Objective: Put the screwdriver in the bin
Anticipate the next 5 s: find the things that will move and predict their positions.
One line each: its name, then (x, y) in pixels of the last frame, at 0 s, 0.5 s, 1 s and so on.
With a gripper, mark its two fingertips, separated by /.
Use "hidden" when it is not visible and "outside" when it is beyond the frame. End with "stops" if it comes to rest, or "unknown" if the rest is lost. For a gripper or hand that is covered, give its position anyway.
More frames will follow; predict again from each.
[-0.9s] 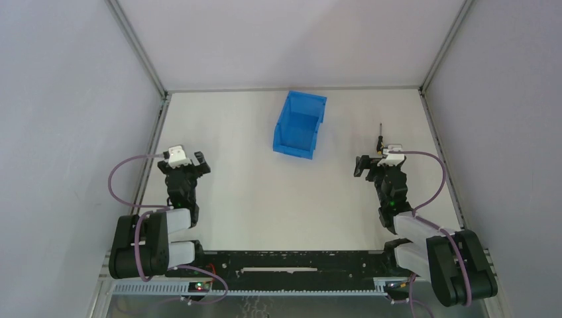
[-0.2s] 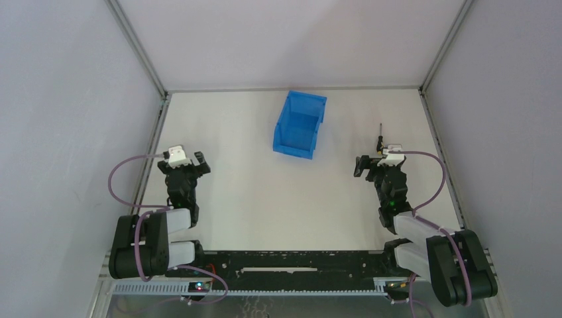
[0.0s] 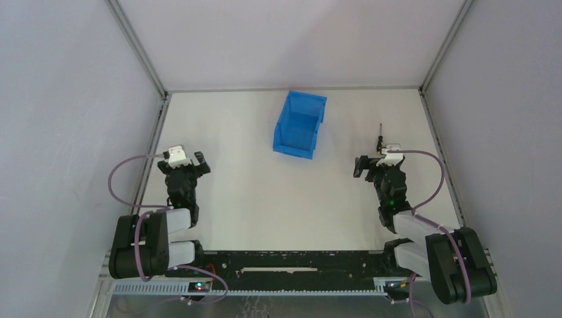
black and yellow screwdriver: (380, 139) (380, 139) (380, 139) (380, 139) (380, 139) (380, 139) (380, 139) (380, 138) (382, 134) (395, 103) (394, 82)
right gripper: (356, 176)/(388, 177) (357, 162)/(391, 163) (367, 137)/(404, 138) (378, 113)/(420, 114) (374, 103)/(414, 105) (369, 118)/(401, 120) (369, 137)/(395, 139) (373, 144)/(386, 146) (377, 142)/(386, 143) (389, 113)/(399, 115) (387, 96)/(398, 97)

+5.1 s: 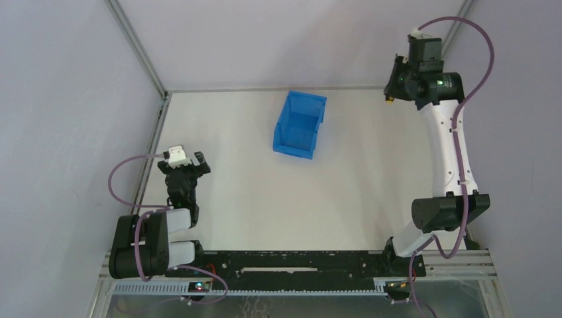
black and yellow screwdriver: (393, 79) (336, 75) (313, 81) (307, 109) (300, 120) (299, 129) (297, 134) stops
right gripper: (385, 93)/(396, 95) (331, 90)/(341, 91) (308, 94)/(319, 95) (302, 122)/(311, 122) (295, 129)/(305, 129) (293, 137)/(303, 138) (286, 134)/(309, 137) (284, 130)/(309, 132) (280, 102)/(313, 104) (279, 92)/(322, 92) (326, 95)/(368, 95)

